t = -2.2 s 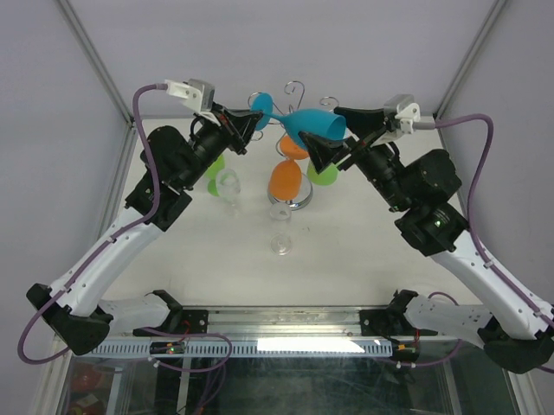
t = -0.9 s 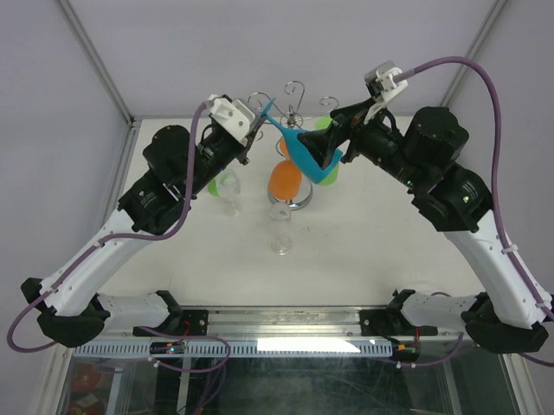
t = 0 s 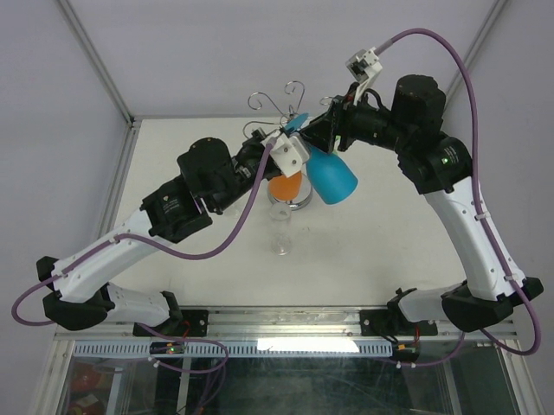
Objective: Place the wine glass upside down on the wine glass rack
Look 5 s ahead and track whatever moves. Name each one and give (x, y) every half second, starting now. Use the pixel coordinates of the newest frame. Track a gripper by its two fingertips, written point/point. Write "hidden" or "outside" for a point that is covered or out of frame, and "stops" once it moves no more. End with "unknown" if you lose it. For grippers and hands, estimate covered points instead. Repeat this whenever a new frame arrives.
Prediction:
blue wine glass: (326, 168) (326, 170) (324, 174) (322, 177) (328, 172) (334, 165) (338, 161) (345, 152) (353, 140) (361, 128) (373, 115)
robot's left gripper: (296, 130)/(297, 131) (297, 133)/(297, 134) (297, 136)/(298, 137) (297, 137)/(298, 139) (278, 119)/(296, 143) (243, 93)/(272, 116) (205, 89)/(238, 103) (183, 109)/(218, 116) (175, 120)/(209, 123) (174, 122)/(208, 125) (175, 125)/(209, 128)
robot's right gripper: (298, 133)/(309, 124) (301, 144)/(306, 139) (301, 151)/(305, 145) (301, 150)/(302, 150) (310, 149)/(311, 149) (322, 137)/(322, 136) (333, 132)/(334, 132) (333, 131)/(334, 131) (327, 132)/(328, 131) (345, 107)/(345, 107) (385, 82)/(386, 82)

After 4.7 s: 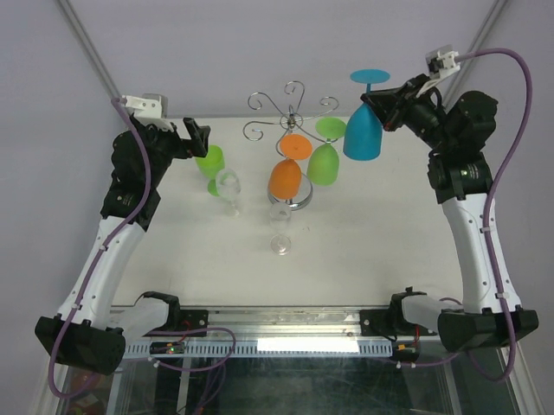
blue wine glass: (364, 123) (380, 108) (387, 98) (384, 100) (376, 108) (361, 111) (349, 112) (334, 111) (327, 116) (324, 119) (322, 122)
robot's right gripper: (366, 93)/(366, 93) (393, 75)/(393, 75) (400, 68)/(401, 67) (391, 75)/(392, 75) (378, 84)/(378, 84) (362, 89)/(362, 89) (350, 91)/(350, 91) (332, 92)/(332, 91) (326, 96)/(327, 96) (323, 102)/(323, 102) (317, 105)/(317, 105)

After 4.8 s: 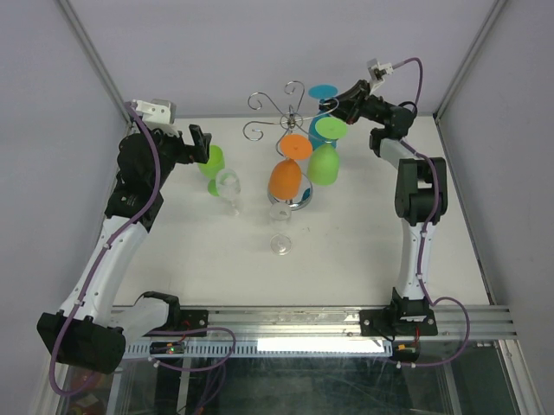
blue wine glass: (323, 121) (321, 123) (321, 127) (323, 128) (326, 127) (331, 126) (335, 124) (330, 123) (325, 122) stops
robot's right gripper: (320, 104)/(320, 104) (316, 106)/(316, 106) (315, 110)/(315, 110) (316, 112)/(316, 112) (319, 114)/(319, 113) (328, 110)/(328, 110) (331, 106)/(331, 106) (328, 104)/(328, 104) (321, 106)/(321, 104) (327, 110)/(330, 103) (350, 112)/(355, 106)

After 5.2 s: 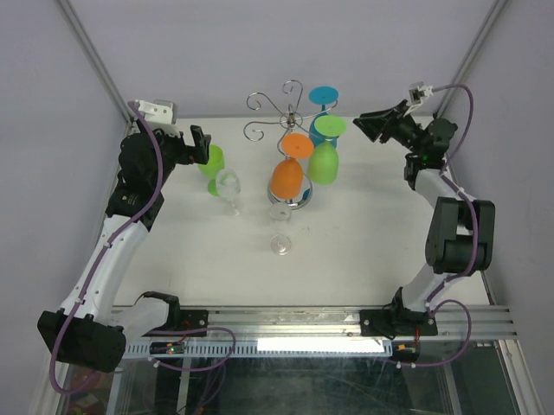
blue wine glass: (323, 122) (323, 122) (323, 122) (323, 122) (323, 122) (323, 122) (322, 120) (316, 115) (315, 108) (311, 108) (307, 112)
green wine glass: (325, 153) (325, 153) (325, 153) (325, 153) (325, 153) (325, 153) (325, 152) (326, 145) (338, 131) (339, 125) (336, 125)
orange wine glass: (290, 168) (290, 168) (290, 168) (290, 168) (290, 168) (290, 168) (291, 168) (297, 165) (317, 154) (332, 152) (338, 156)
chrome wine glass rack: (290, 145) (290, 145) (290, 145) (290, 145) (290, 145) (290, 145) (290, 145) (289, 145) (297, 142) (302, 144) (304, 147)
robot's right gripper: (355, 117)/(361, 113) (377, 80)/(392, 80) (322, 74)/(339, 72) (276, 96)/(293, 91) (271, 103)/(288, 97) (283, 113)/(292, 110) (289, 107)/(290, 107) (288, 105)/(288, 105) (302, 96)/(302, 96) (304, 101)/(304, 101) (308, 106)/(308, 105)

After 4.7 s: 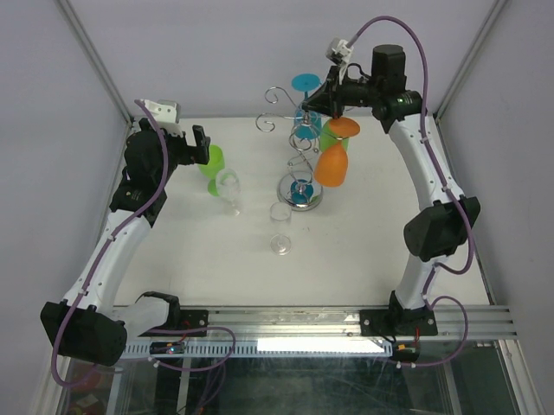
orange wine glass: (335, 155) (340, 156) (344, 157) (344, 157) (342, 157) (346, 159) (346, 159) stops
robot's left gripper: (175, 133)/(209, 138) (175, 133)/(209, 138) (175, 133)/(209, 138) (175, 133)/(209, 138) (181, 137)/(213, 138) (191, 141)/(221, 136) (192, 151)/(220, 145) (195, 153)/(224, 148) (200, 154)/(230, 151) (195, 161)/(224, 158) (195, 154)/(220, 153)
robot's right gripper: (304, 105)/(304, 105) (309, 107)/(309, 106) (309, 107)/(310, 97) (316, 100)/(329, 78) (311, 116)/(335, 102) (318, 139)/(343, 129) (318, 139)/(343, 129) (315, 126)/(340, 115) stops

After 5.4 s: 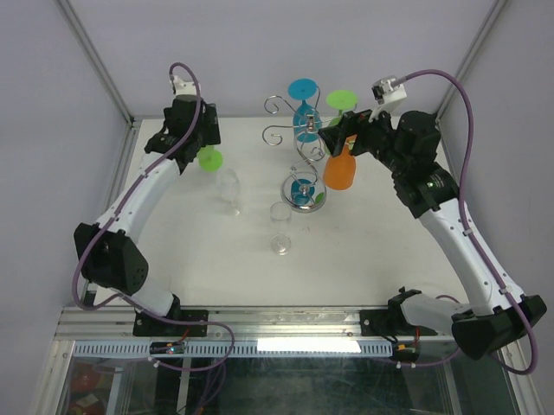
green wine glass: (202, 138) (177, 112) (201, 107) (240, 105) (257, 107) (262, 111) (257, 142) (239, 169) (231, 177) (228, 182) (227, 182)
robot's left gripper: (187, 135)/(212, 132) (158, 105)/(186, 101) (179, 97)/(206, 97) (222, 85)/(247, 92) (239, 89)/(263, 98) (236, 89)/(268, 102) (212, 95)/(247, 114) (240, 121)/(262, 139) (252, 137)/(262, 146) (254, 140)/(264, 150) (259, 149)/(260, 151)
robot's right gripper: (320, 129)/(349, 120) (320, 126)/(350, 118) (312, 122)/(334, 117) (290, 120)/(307, 119) (290, 112)/(301, 111) (294, 111)/(294, 111) (293, 113)/(293, 113) (266, 127)/(266, 127) (260, 131)/(260, 131) (256, 137)/(256, 137) (253, 141)/(254, 140)

